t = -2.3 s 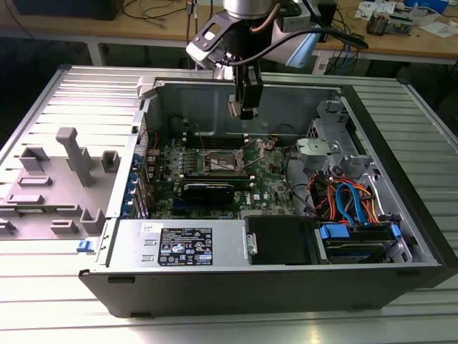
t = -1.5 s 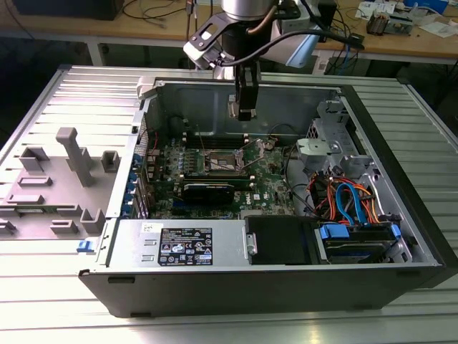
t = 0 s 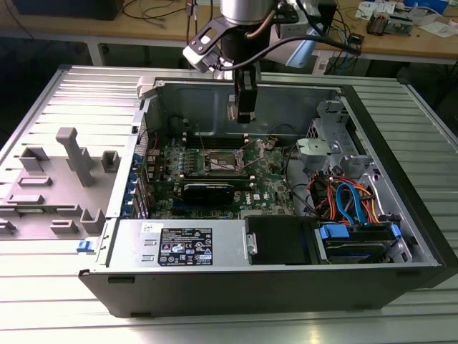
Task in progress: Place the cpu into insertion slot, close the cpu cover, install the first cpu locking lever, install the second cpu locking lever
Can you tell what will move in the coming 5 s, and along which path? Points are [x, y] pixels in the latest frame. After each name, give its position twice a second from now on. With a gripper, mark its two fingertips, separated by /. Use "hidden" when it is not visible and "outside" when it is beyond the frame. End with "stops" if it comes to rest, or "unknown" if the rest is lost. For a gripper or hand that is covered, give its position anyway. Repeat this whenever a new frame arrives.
square silver CPU: [241, 112] [241, 113] [241, 114] [241, 116] [240, 118] [240, 120] [240, 120] [238, 122] [237, 124] [235, 127] [233, 129]
gripper: [243, 122]/[241, 107] [243, 123]/[241, 108] [243, 124]/[240, 109] [242, 126]/[240, 111] [242, 128]/[240, 113] [242, 129]/[240, 114] [242, 129]/[240, 114] [242, 129]/[240, 114] [241, 130]/[239, 116] [238, 135]/[236, 120] [235, 138]/[234, 123]

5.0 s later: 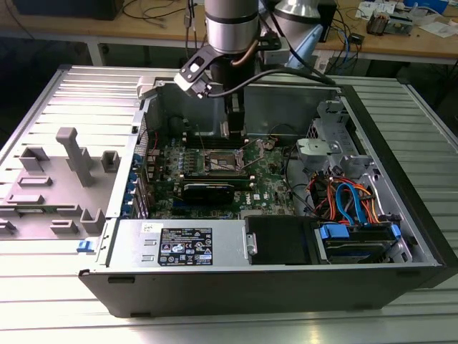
square silver CPU: [233, 129] [230, 132] [228, 138] [227, 143] [227, 145] [227, 146] [226, 148] [223, 151] [222, 155] [222, 158] [222, 159]
gripper: [235, 138]/[234, 123] [231, 141]/[230, 126] [230, 145]/[228, 130] [229, 150]/[227, 135] [228, 153]/[227, 138] [228, 153]/[227, 138] [228, 153]/[227, 139] [227, 156]/[226, 141] [223, 165]/[222, 150] stops

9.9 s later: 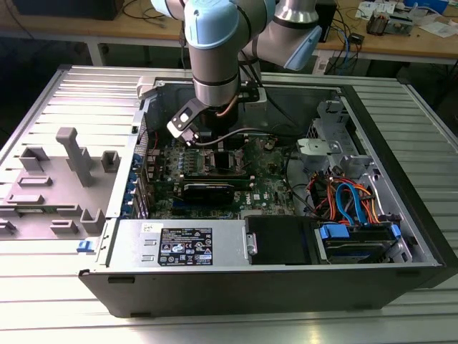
gripper: [223, 171]/[222, 151] [223, 170]/[222, 151] [223, 169]/[222, 150] [222, 167]/[221, 148] [222, 162]/[221, 153] [221, 157]/[221, 154] stops

